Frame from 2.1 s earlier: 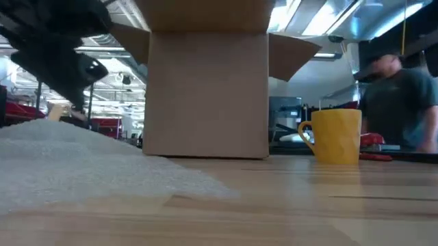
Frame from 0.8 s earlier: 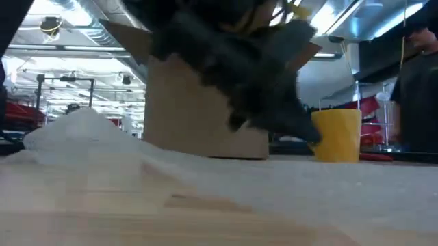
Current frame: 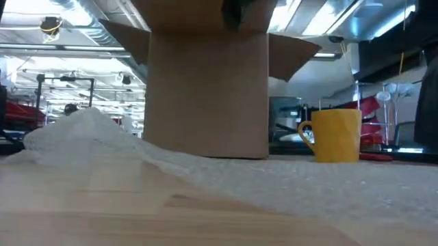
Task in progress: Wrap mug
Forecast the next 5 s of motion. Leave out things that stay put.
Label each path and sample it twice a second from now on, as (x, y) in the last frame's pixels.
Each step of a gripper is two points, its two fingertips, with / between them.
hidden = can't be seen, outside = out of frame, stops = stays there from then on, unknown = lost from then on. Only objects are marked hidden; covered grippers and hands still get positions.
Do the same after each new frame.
yellow mug: (334, 136) (334, 136) (334, 136) (336, 135) (337, 135) (346, 85) (331, 66) (232, 112) (251, 123) (268, 91) (259, 98)
clear bubble wrap sheet: (236, 172) (236, 172) (236, 172) (236, 172) (236, 172) (236, 172) (236, 172) (236, 172) (229, 172) (209, 164) (209, 163)
left gripper: outside (220, 24)/(223, 15) (169, 25)/(172, 18) (165, 21)/(168, 13) (161, 16)/(164, 8) (155, 20)/(157, 13) (149, 20)/(152, 12) (107, 3)/(113, 0) outside outside outside
right gripper: outside (360, 66)/(368, 61) (331, 96)/(338, 86) (334, 114)/(340, 104) (338, 132)/(342, 122) (349, 77)/(352, 68) (339, 57)/(341, 46) (230, 113)/(235, 102) (262, 124)/(264, 110) (288, 84)/(283, 73) (270, 92)/(269, 80)

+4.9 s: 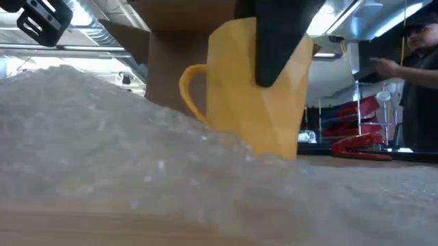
yellow mug: (254, 94) (279, 115) (276, 115) (273, 115) stops
clear bubble wrap sheet: (209, 164) (209, 159) (215, 144) (221, 129) stops
left gripper: outside outside outside outside outside outside outside (45, 99)/(89, 61) (45, 103)/(86, 67) (50, 100)/(86, 69) (56, 97)/(86, 71)
right gripper: (264, 87)/(264, 74) (293, 113)/(287, 100) (292, 101)/(277, 87) (291, 88)/(266, 74) outside outside outside outside outside outside outside

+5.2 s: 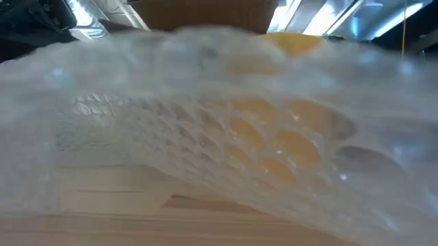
clear bubble wrap sheet: (222, 126) (222, 126) (222, 120) (222, 105) (222, 97) (224, 98) (229, 118) (228, 159) (219, 178) (219, 183) (219, 187)
left gripper: (58, 96)/(86, 72) (58, 96)/(86, 72) (57, 95)/(84, 72) (55, 93)/(80, 72) (47, 79)/(65, 64) (45, 72)/(62, 58) (47, 73)/(66, 58) (38, 80)/(66, 60) (8, 85)/(53, 57) (5, 88)/(54, 62) (5, 90)/(55, 65)

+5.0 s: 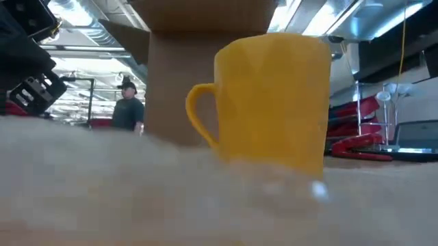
yellow mug: (267, 112) (267, 112) (247, 113) (247, 113) (247, 113) (239, 113) (231, 112) (223, 111) (214, 109) (204, 107) (200, 107)
clear bubble wrap sheet: (219, 187) (246, 169) (270, 153) (269, 144) (264, 138) (254, 138) (244, 137) (238, 137) (247, 138) (256, 140) (259, 140)
left gripper: (5, 90)/(55, 65) (2, 96)/(51, 63) (0, 93)/(45, 60) (0, 92)/(44, 60) (0, 89)/(40, 59) (46, 75)/(78, 51) (93, 62)/(116, 44) (133, 50)/(150, 37) (149, 43)/(163, 31) (165, 36)/(176, 26) (169, 34)/(179, 25)
right gripper: outside outside (281, 26)/(291, 19) outside outside outside outside (229, 38)/(250, 34) outside outside outside

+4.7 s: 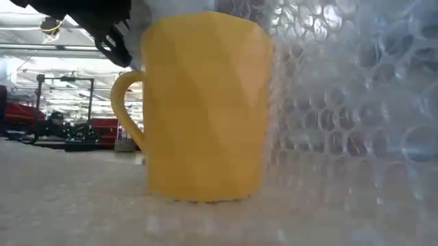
yellow mug: (201, 107) (199, 107) (200, 106) (183, 106) (177, 104) (177, 103) (183, 107) (188, 106) (199, 105) (214, 104) (229, 103)
clear bubble wrap sheet: (260, 140) (259, 140) (229, 127) (220, 123) (227, 125) (236, 128) (246, 137) (227, 127) (228, 128) (243, 138) (258, 147)
left gripper: (171, 33)/(181, 24) (168, 34)/(178, 26) (166, 33)/(176, 25) (151, 33)/(162, 24) (146, 32)/(156, 23) (144, 31)/(154, 22) (157, 33)/(168, 24) (165, 33)/(175, 24) (187, 35)/(198, 26) (219, 39)/(231, 29) (251, 43)/(264, 33)

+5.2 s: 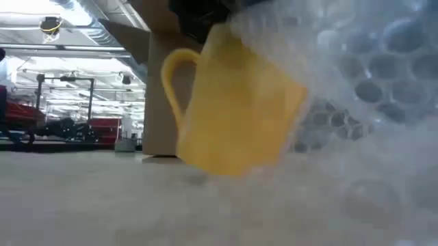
yellow mug: (235, 103) (255, 112) (275, 120) (279, 122) stops
left gripper: (264, 44)/(277, 34) outside outside outside outside (57, 127)/(81, 110) (92, 142)/(109, 133) (159, 131)/(164, 124) (165, 113)/(170, 107) (123, 135)/(131, 131) (81, 157)/(91, 154)

